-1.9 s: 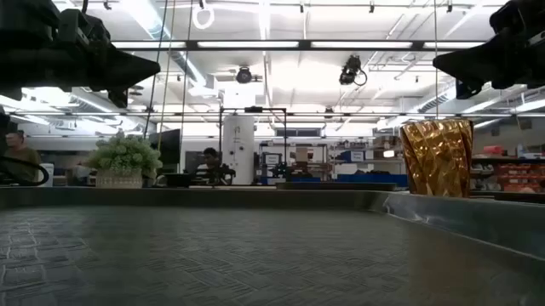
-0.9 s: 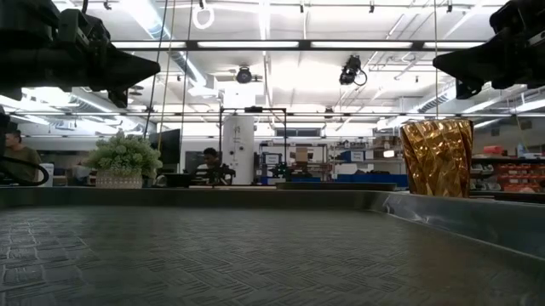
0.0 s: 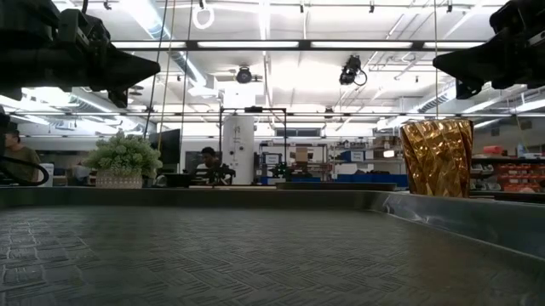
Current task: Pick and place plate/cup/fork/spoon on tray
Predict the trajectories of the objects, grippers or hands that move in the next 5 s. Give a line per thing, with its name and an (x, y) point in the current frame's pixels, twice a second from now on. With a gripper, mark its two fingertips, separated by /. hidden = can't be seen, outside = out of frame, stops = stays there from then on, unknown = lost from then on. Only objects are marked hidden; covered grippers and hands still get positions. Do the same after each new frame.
robot's right gripper: (434, 63)/(433, 63) (434, 63)/(433, 63) (434, 63)/(433, 63) (432, 62)/(432, 63) (429, 34)/(428, 35) (429, 44)/(429, 45) (428, 54)/(427, 55) (433, 70)/(432, 71) (453, 70)/(450, 73) (450, 95)/(446, 97) (459, 122)/(439, 122)

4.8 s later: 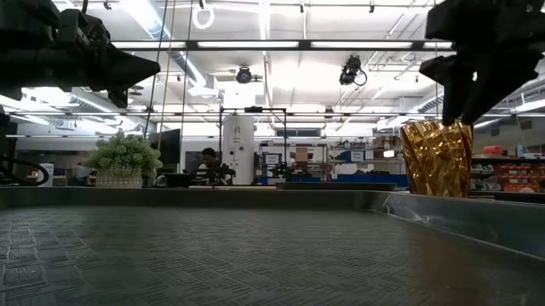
amber faceted cup: (437, 161) (437, 161) (437, 161) (437, 161) (437, 161) (438, 161) (404, 142) (341, 120) (331, 129) (339, 140) (338, 144)
robot's right gripper: (460, 125)/(444, 125) (455, 98)/(433, 100) (483, 89)/(461, 93) (466, 82)/(441, 85) (446, 130)/(428, 127) (460, 136)/(452, 136) (438, 119)/(438, 119) (335, 71)/(335, 71) (331, 96)/(331, 96) (322, 94)/(322, 94) (326, 101)/(327, 101)

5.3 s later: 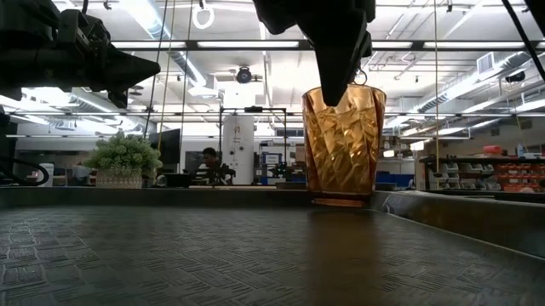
dark round plate: (336, 187) (336, 187) (336, 187) (336, 187) (336, 187) (336, 187) (336, 187) (336, 187) (336, 187) (332, 176) (327, 163)
robot's right gripper: (330, 104)/(331, 104) (331, 102)/(334, 105) (315, 64)/(318, 69) (311, 76)/(313, 76) (336, 99)/(337, 98) (366, 151)/(366, 150) (397, 178)/(394, 174) (388, 183)/(379, 177) (386, 190)/(377, 185) (382, 198)/(378, 194) (366, 178)/(366, 178)

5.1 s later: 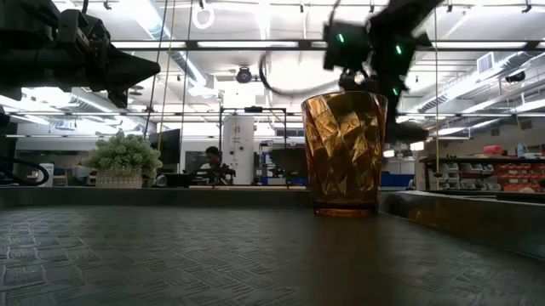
dark round plate: (326, 161) (281, 71) (247, 22) (207, 20) (203, 54) (207, 111) (222, 185) (226, 200) stops
robot's right gripper: (360, 165)/(360, 165) (318, 74)/(318, 74) (317, 36)/(317, 36) (300, 21)/(300, 21) (388, 62)/(388, 62) (439, 135)/(434, 134) outside/(536, 110) outside outside (299, 6)/(299, 7) (308, 27)/(308, 27)

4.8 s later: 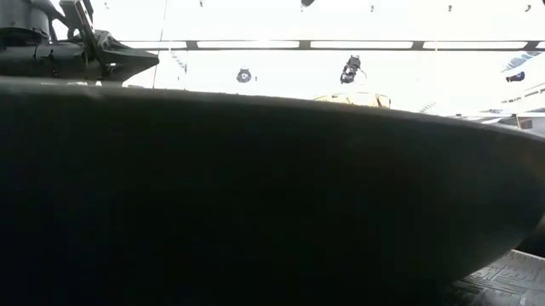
robot's left gripper: (159, 61)/(158, 58) (160, 60)/(159, 57) (166, 83)/(166, 82) (201, 117)/(201, 115) (228, 148)/(238, 142) (261, 173)/(275, 170) (252, 190)/(267, 190) (249, 196)/(258, 196) (251, 196)/(251, 196) (269, 152)/(270, 152) (205, 139)/(206, 139)
robot's right gripper: (305, 7)/(306, 7) (303, 43)/(304, 43) (298, 81)/(301, 80) (304, 66)/(307, 66) outside outside (342, 8)/(343, 8) (342, 7)/(342, 7) (342, 8)/(342, 8) (344, 11)/(345, 11) outside

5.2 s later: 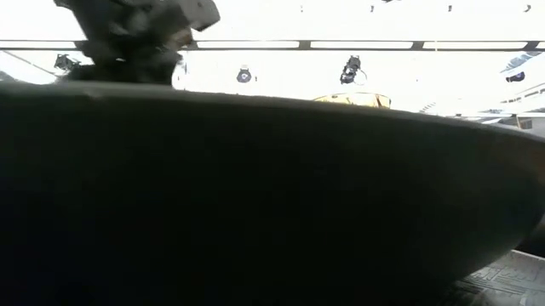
dark round plate: (226, 200) (226, 200) (244, 204) (252, 204) (260, 204) stops
robot's left gripper: (172, 134)/(173, 134) (13, 155)/(15, 155) (31, 211)/(34, 210) (56, 209)/(60, 208) (48, 205)/(75, 198) (143, 163)/(159, 163) (181, 170)/(191, 174) (175, 170)/(175, 170) (203, 176)/(209, 176) (206, 193)/(223, 192) (208, 198)/(215, 198)

